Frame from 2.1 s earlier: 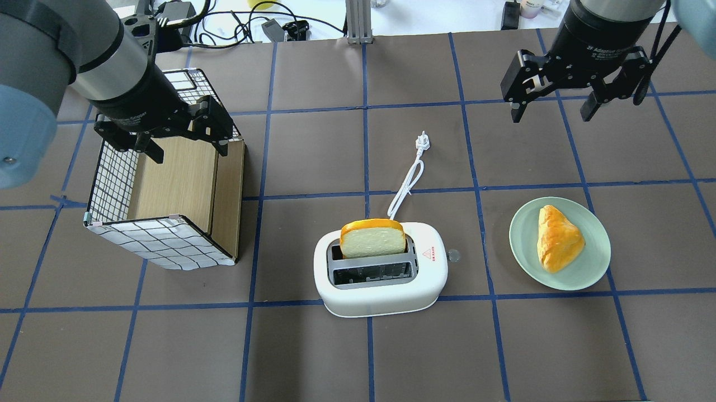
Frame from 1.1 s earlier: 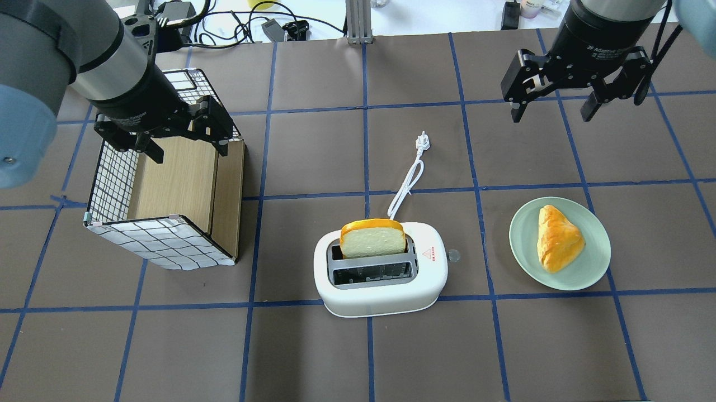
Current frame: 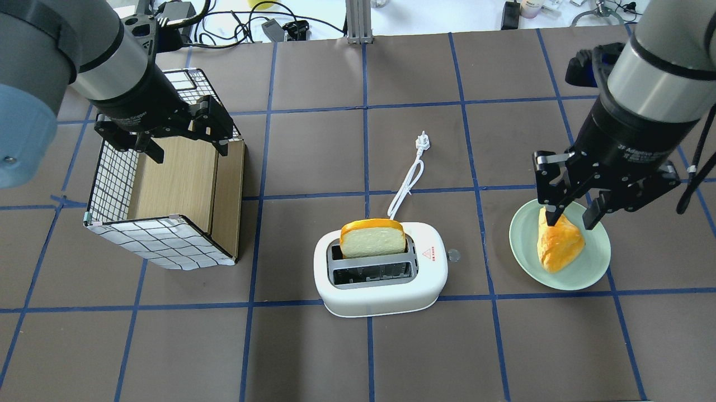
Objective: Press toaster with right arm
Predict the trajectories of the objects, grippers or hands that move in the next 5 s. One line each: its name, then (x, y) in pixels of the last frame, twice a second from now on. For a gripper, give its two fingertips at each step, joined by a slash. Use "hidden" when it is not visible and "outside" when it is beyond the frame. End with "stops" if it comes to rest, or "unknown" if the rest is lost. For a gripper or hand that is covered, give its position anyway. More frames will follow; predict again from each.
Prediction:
robot's right gripper: (545, 217)/(591, 221) (535, 227)/(536, 227) (491, 226)/(492, 226) (474, 234)/(474, 234) (461, 234)/(461, 234) (456, 234)/(456, 234) (453, 243)/(454, 243) (456, 251)/(456, 251) (456, 254)/(456, 254) stops

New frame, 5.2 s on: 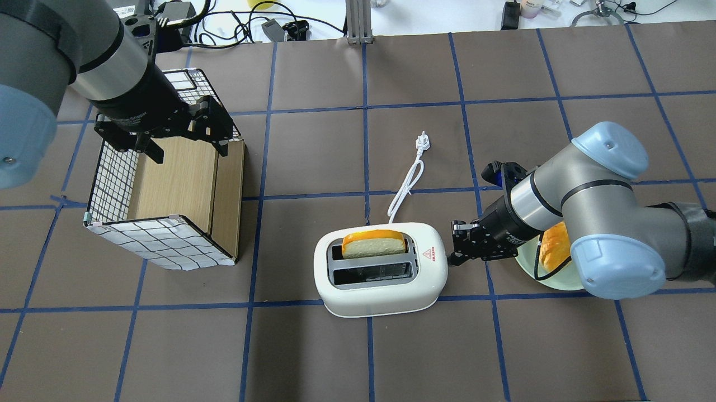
robot's right gripper: (454, 260)/(455, 260) (454, 261)/(454, 261) (455, 264)/(455, 264) (465, 251)/(466, 251) (487, 220)/(487, 220) (509, 163)/(530, 167) (492, 136)/(550, 136) (503, 114)/(561, 102) (503, 106)/(562, 100) (505, 102)/(564, 99) (510, 111)/(571, 107)

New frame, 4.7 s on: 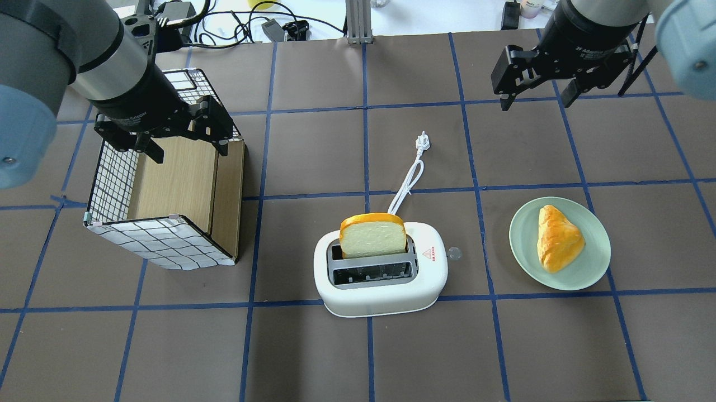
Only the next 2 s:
robot's right gripper: (506, 105)/(563, 102) (513, 116)/(576, 111) (517, 118)/(581, 114) (502, 118)/(565, 117) (506, 119)/(569, 116)

